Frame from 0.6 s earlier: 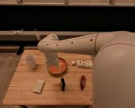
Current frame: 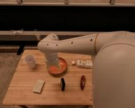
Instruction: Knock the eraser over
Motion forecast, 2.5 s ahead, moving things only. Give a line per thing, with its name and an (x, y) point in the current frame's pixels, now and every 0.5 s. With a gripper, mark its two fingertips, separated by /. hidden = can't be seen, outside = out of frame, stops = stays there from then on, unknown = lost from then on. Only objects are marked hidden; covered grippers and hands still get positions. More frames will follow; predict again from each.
robot's right gripper: (47, 71)/(60, 70) (47, 71)/(60, 70) (47, 71)/(60, 70) (47, 72)/(60, 70) (45, 79)/(58, 78) (47, 84)/(60, 84)

